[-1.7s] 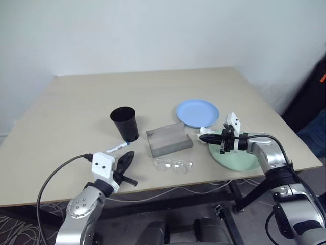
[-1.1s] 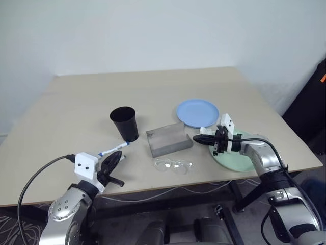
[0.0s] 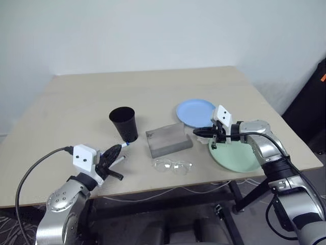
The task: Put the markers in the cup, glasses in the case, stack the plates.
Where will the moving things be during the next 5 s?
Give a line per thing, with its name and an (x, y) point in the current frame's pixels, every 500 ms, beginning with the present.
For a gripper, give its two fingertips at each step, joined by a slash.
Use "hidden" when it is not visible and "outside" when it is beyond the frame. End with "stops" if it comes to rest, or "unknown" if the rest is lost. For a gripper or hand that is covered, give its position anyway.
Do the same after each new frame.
green plate: (237, 150) (236, 149) (234, 149) (233, 148) (233, 148) (232, 146) (229, 146) (229, 146) (228, 146) (227, 145) (225, 143)
crumpled white tissue: (205, 135) (204, 135) (203, 135) (202, 134) (202, 134) (201, 133) (199, 133) (198, 133) (198, 132) (197, 132) (194, 132)
clear glasses: (173, 166) (172, 166) (171, 166) (170, 165) (170, 165) (170, 163) (167, 163) (167, 163) (166, 163) stops
grey glasses case: (169, 140) (168, 140) (167, 140) (166, 139) (166, 139) (165, 138) (162, 138) (162, 138) (161, 138) stops
blue-capped marker: (110, 151) (109, 151) (108, 151) (107, 152) (107, 151) (107, 150) (104, 151) (104, 151) (103, 151) stops
left gripper: (120, 144)/(122, 145) (126, 144)/(127, 145) (130, 145)/(131, 146) (134, 145)/(135, 146) (133, 141)/(134, 142) (132, 136)/(134, 137) (140, 134)/(141, 135) (145, 133)/(146, 134) stops
right gripper: (193, 131)/(193, 132) (204, 136)/(203, 142) (215, 141)/(214, 152) (226, 146)/(224, 162) (225, 141)/(223, 159) (225, 133)/(222, 153) (222, 134)/(215, 150) (212, 142)/(205, 156) (211, 147)/(203, 158) (209, 150)/(205, 157) (210, 151)/(208, 154)

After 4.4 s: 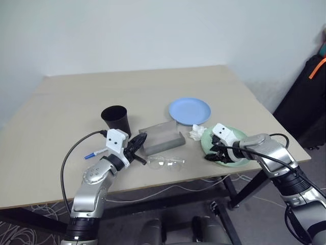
green plate: (227, 146) (225, 143) (226, 141) (223, 114) (212, 105) (197, 108) (198, 109) (200, 109) (204, 108) (197, 95) (183, 96)
crumpled white tissue: (197, 132) (194, 132) (196, 131) (194, 130) (192, 130) (189, 130) stops
clear glasses: (166, 163) (164, 163) (165, 160) (164, 160) (162, 161) (159, 162) stops
grey glasses case: (161, 138) (158, 138) (161, 136) (159, 137) (156, 137) (153, 137) stops
blue-capped marker: (102, 151) (100, 152) (105, 148) (103, 149) (99, 152) (94, 155) stops
right gripper: (209, 150)/(204, 157) (209, 151)/(208, 154) (211, 149)/(210, 153) (211, 125)/(210, 129) (201, 117)/(198, 121) (189, 117)/(182, 122) (195, 119)/(190, 124) (201, 122)/(198, 126) (205, 123)/(204, 126) (201, 114)/(200, 117) (190, 113)/(189, 117)

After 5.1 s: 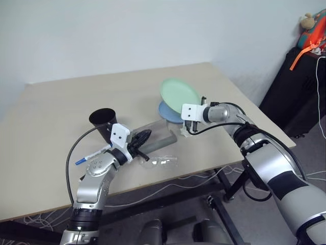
green plate: (181, 97) (179, 107) stops
crumpled white tissue: (187, 129) (187, 129) (187, 129) (188, 129) (188, 128) (189, 122) (185, 105) (178, 111) (170, 108) (167, 107) (167, 107)
left gripper: (150, 130)/(152, 131) (150, 130)/(151, 132) (147, 129)/(148, 131) (145, 129)/(147, 131) (144, 129)/(145, 130) (144, 129)/(145, 130) (144, 129)/(146, 130) (147, 130)/(148, 132) (154, 140)/(155, 141) (161, 150)/(161, 152) (160, 155)/(160, 157)
right gripper: (187, 113)/(186, 117) (185, 114)/(183, 116) (187, 112)/(183, 118) (189, 120)/(184, 127) (191, 127)/(185, 135) (191, 123)/(189, 127) (189, 106)/(185, 111) (187, 108)/(181, 117) (191, 120)/(186, 132) (191, 126)/(187, 140) (190, 129)/(185, 143)

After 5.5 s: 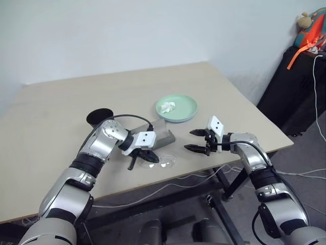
clear glasses: (157, 162) (159, 162) (159, 162) (159, 161) (159, 157) (157, 144) (156, 131) (153, 131) (153, 137) stops
left gripper: (159, 160)/(158, 162) (162, 152)/(160, 160) (161, 152)/(159, 161) (163, 154)/(160, 162) (161, 152)/(160, 154) (159, 139)/(159, 141) (157, 126)/(157, 128) (154, 129)/(153, 130) (155, 134)/(154, 136) (153, 132)/(153, 134) (151, 129)/(151, 131)
right gripper: (190, 132)/(184, 146) (189, 132)/(183, 146) (189, 131)/(182, 145) (188, 130)/(182, 144) (189, 129)/(183, 143) (194, 125)/(187, 138) (199, 121)/(191, 134) (196, 123)/(188, 135) (194, 124)/(187, 137) stops

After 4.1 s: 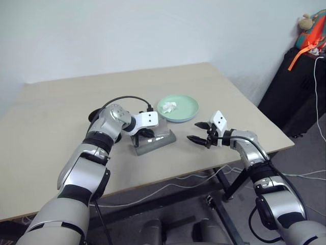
black-capped marker: (95, 169) hidden hidden hidden hidden (92, 171) (90, 172) (90, 172) (90, 172) (94, 173) (105, 167)
left gripper: (155, 135)/(154, 137) (153, 132)/(152, 133) (151, 128)/(150, 130) (152, 131)/(151, 133) (131, 144)/(131, 146) (110, 157)/(110, 159) (92, 161)/(95, 168) (86, 164)/(91, 173) (86, 164)/(95, 179) (93, 174)/(95, 178) (102, 169)/(103, 171)
right gripper: (194, 124)/(186, 137) (194, 125)/(186, 138) (193, 126)/(186, 139) (193, 126)/(185, 139) (192, 127)/(184, 140) (190, 127)/(183, 140) (186, 127)/(180, 140) stops

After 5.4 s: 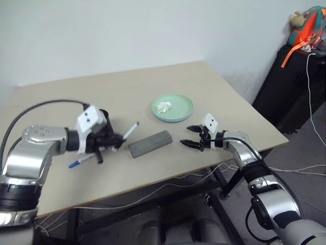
black-capped marker: (126, 136) (102, 83) (94, 101) hidden hidden hidden hidden hidden hidden hidden hidden
blue-capped marker: (88, 157) (88, 156) (88, 156) (88, 156) (88, 156) (88, 156) (88, 156) (88, 156) (88, 157) (93, 152) (101, 117)
left gripper: (124, 138)/(125, 140) (101, 86)/(105, 88) (93, 101)/(97, 103) (92, 101)/(103, 106) (85, 100)/(98, 108) (71, 118)/(81, 130) (78, 139)/(85, 149) (83, 150)/(88, 157) (85, 155)/(88, 159) (91, 153)/(93, 156) (100, 119)/(103, 122)

